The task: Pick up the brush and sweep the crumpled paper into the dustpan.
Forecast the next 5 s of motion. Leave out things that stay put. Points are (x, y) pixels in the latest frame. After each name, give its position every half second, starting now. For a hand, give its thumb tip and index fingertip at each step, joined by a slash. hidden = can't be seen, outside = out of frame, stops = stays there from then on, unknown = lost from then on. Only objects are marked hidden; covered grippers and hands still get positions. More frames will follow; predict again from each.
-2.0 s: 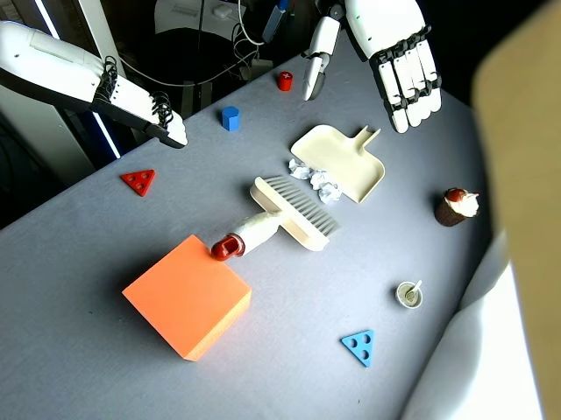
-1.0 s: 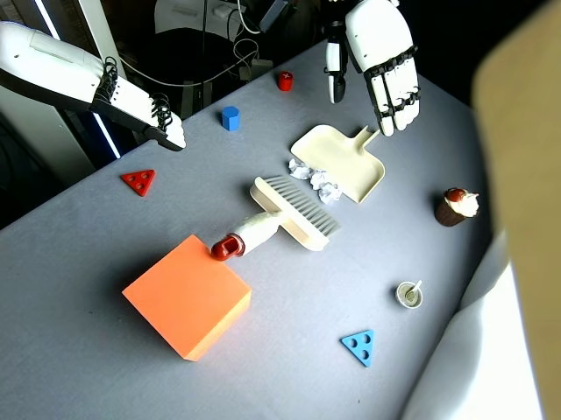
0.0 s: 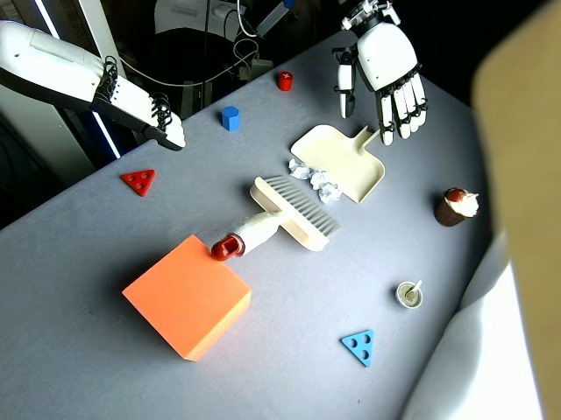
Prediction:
left robot hand: (98, 108)/(181, 147) (98, 108)/(180, 148) (98, 108)/(180, 148) (98, 108)/(181, 146) (98, 108)/(181, 147) (98, 108)/(181, 147) (98, 108)/(181, 148) (101, 128)/(184, 155) (105, 152)/(189, 165) (140, 147)/(198, 136) (176, 185)/(227, 190)
right robot hand: (345, 116)/(387, 144) (341, 121)/(382, 147) (339, 124)/(379, 149) (336, 128)/(374, 153) (337, 130)/(376, 155) (339, 132)/(373, 154) (345, 128)/(366, 141) (351, 130)/(369, 142) (357, 134)/(374, 146) stops

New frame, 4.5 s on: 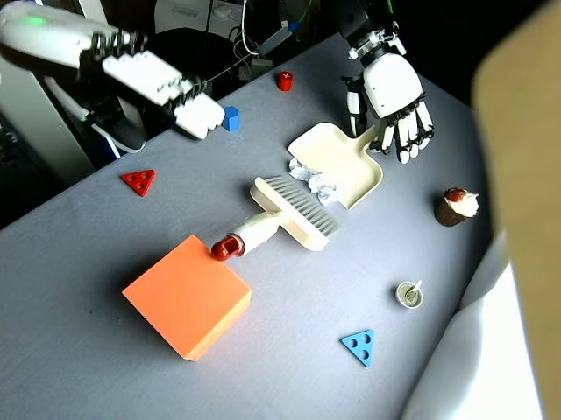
cream brush with red-tipped handle: (280, 218) (280, 218) (280, 218) (280, 218) (280, 218) (280, 218) (277, 217) (265, 212) (263, 202) (271, 183) (292, 168)
left robot hand: (140, 147)/(198, 136) (176, 185)/(227, 190) (211, 203)/(262, 214) (235, 216)/(287, 229) (247, 227)/(307, 245) (254, 232)/(318, 255) (261, 246)/(310, 264) (258, 263)/(266, 262) (258, 249)/(259, 245) (271, 232)/(272, 219) (295, 220)/(302, 198)

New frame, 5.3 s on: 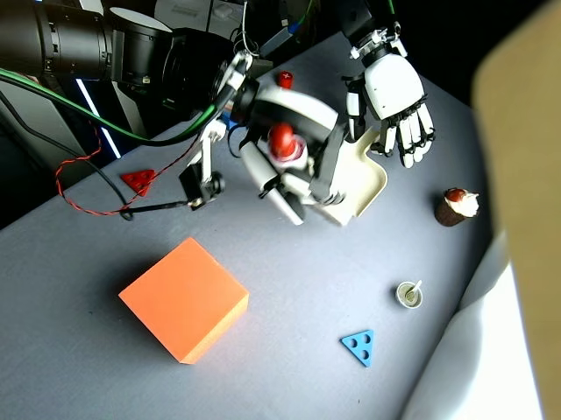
cream brush with red-tipped handle: (300, 172) (298, 189) (316, 176) (328, 164) (326, 160) (327, 159) (327, 160) (328, 163) (310, 168) (278, 175) (246, 183)
cream dustpan: (339, 170) (337, 170) (337, 170) (336, 171) (336, 171) (335, 171) (335, 171) (335, 171) (333, 173) (331, 174) (329, 176)
left robot hand: (301, 222)/(309, 203) (294, 234)/(307, 217) (318, 218)/(327, 199) (333, 203)/(339, 184) (331, 197)/(335, 178) (332, 196)/(337, 178) (332, 200)/(337, 181) (331, 206)/(335, 187) (311, 212)/(315, 193) (278, 218)/(283, 199) (245, 225)/(251, 205)
right robot hand: (355, 140)/(374, 150) (353, 140)/(373, 151) (353, 141)/(372, 152) (353, 142)/(373, 153) (353, 142)/(372, 153) (353, 142)/(372, 154) (352, 143)/(371, 154) (352, 143)/(371, 154) (351, 143)/(373, 158) (349, 144)/(376, 165) (346, 144)/(380, 171)

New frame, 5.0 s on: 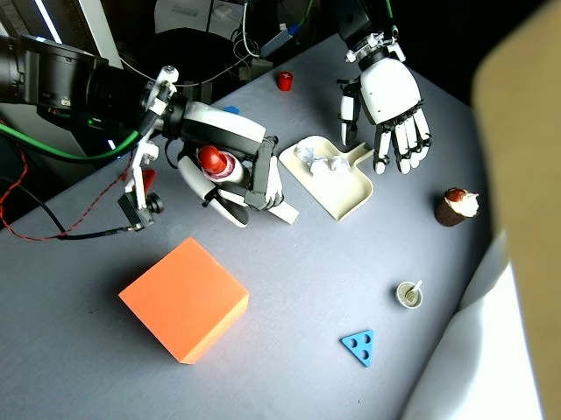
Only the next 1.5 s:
cream brush with red-tipped handle: (246, 183) (222, 184) (211, 197) (214, 202)
left robot hand: (245, 225)/(251, 205) (185, 201)/(229, 200) (146, 184)/(243, 193) (130, 147)/(238, 148)
right robot hand: (346, 144)/(380, 171) (350, 141)/(394, 173) (360, 133)/(409, 165) (368, 117)/(422, 150)

